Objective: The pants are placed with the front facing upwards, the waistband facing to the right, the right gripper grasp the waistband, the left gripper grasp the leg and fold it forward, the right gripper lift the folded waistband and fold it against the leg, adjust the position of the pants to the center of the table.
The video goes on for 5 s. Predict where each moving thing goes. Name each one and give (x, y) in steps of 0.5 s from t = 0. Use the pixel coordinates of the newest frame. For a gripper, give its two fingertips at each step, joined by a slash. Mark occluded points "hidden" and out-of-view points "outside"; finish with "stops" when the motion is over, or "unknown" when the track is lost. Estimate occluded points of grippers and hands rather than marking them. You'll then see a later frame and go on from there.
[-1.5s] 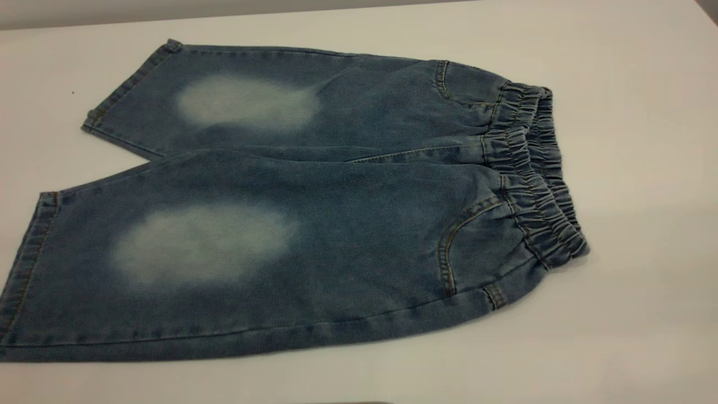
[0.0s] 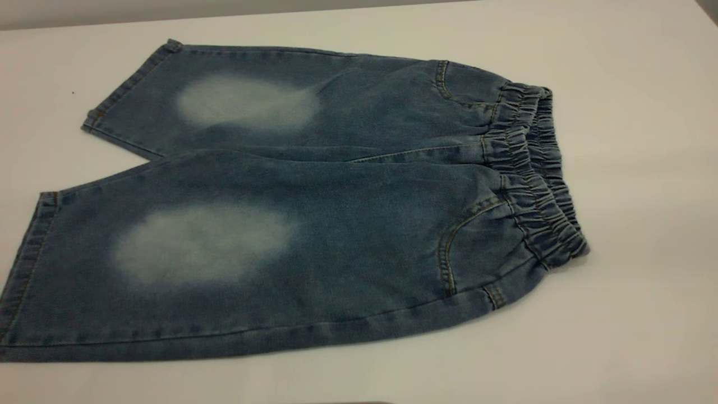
left gripper: outside outside (38, 172)/(52, 148) (108, 181)/(123, 162) (111, 174)/(126, 154) (113, 167)/(128, 148) (85, 204)/(101, 187) (41, 265)/(56, 252) (6, 340)/(24, 325) (25, 365)/(43, 338) (20, 360)/(32, 343)
right gripper: outside outside (597, 181)/(678, 215) (580, 190)/(639, 237) (553, 196)/(599, 251) (531, 196)/(572, 254) (529, 206)/(558, 248) (534, 225)/(547, 241) (531, 215)/(540, 227) stops

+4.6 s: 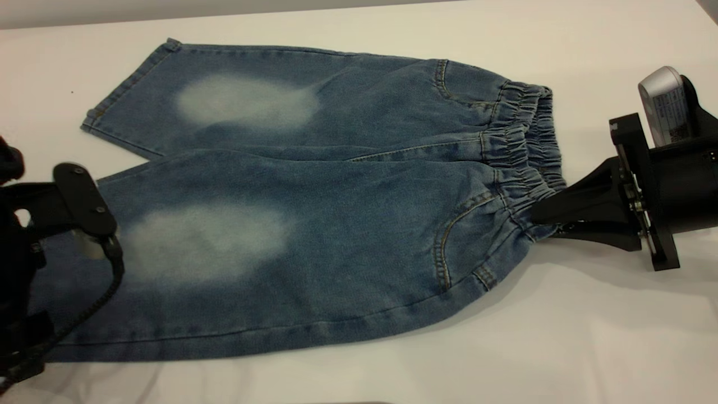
blue denim pants: (282, 204) (282, 204) (284, 202) (304, 188) (316, 152) (334, 135) (354, 128) (370, 121) stops
left gripper: (27, 368)/(45, 340) (19, 359)/(30, 343) (28, 349)/(39, 337) outside outside outside outside (209, 51)/(219, 43) (212, 55)/(225, 46) (215, 59)/(231, 49) (228, 61)/(247, 51)
right gripper: (531, 214)/(540, 226) (531, 214)/(540, 226) (526, 208)/(535, 219) (540, 209)/(548, 221) (542, 180)/(550, 194) (550, 143)/(558, 159) (561, 106)/(568, 126) (567, 82)/(578, 107) (555, 112)/(587, 150) (542, 141)/(597, 194) (548, 139)/(599, 188)

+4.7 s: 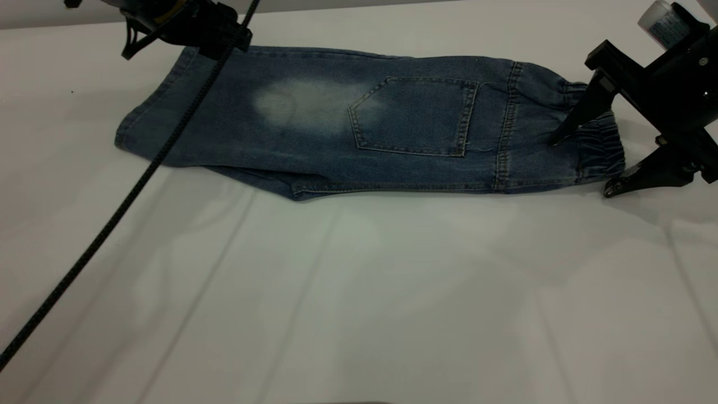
blue denim pants: (370, 122) (365, 121) (353, 117) (332, 110) (348, 119) (357, 126) (349, 130) (337, 126) (324, 130) (314, 135) (314, 135)
left gripper: (222, 61)/(241, 50) (233, 62)/(252, 52) (263, 66)/(280, 56) (331, 92)/(344, 80) (422, 137)/(433, 122) outside outside outside outside outside outside
right gripper: (549, 143)/(605, 193) (547, 136)/(594, 184) (545, 123)/(574, 155) (544, 109)/(552, 118) outside outside outside (289, 16)/(300, 22) (224, 44)/(268, 50) (158, 73)/(237, 77) outside

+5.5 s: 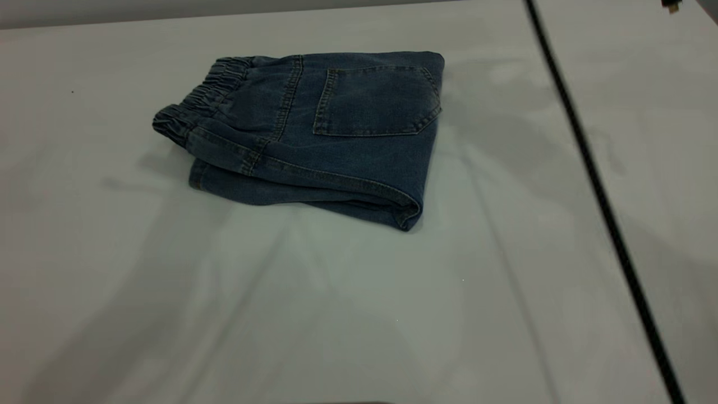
blue denim pants: (314, 135) (314, 135) (314, 135) (314, 135) (314, 135) (314, 135) (314, 135) (314, 135) (314, 135) (315, 135) (338, 133)
left gripper: outside outside outside outside outside outside outside outside outside (162, 105)/(183, 99) (202, 136)/(216, 128)

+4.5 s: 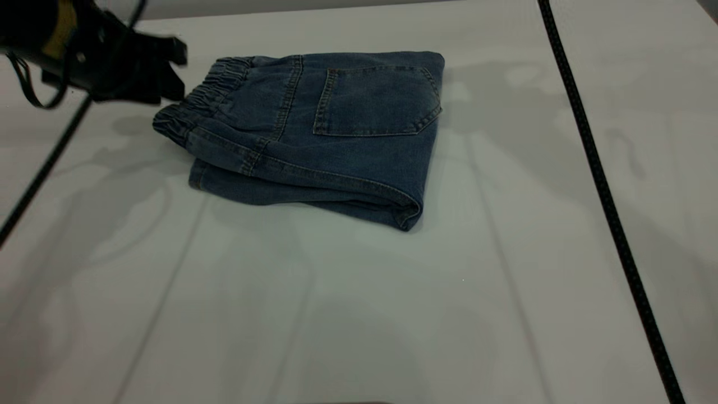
blue denim pants: (314, 135) (337, 133) (352, 132) stops
left gripper: (160, 103)/(182, 98) (200, 135)/(214, 126) (228, 156)/(237, 146) outside outside outside outside outside outside outside outside

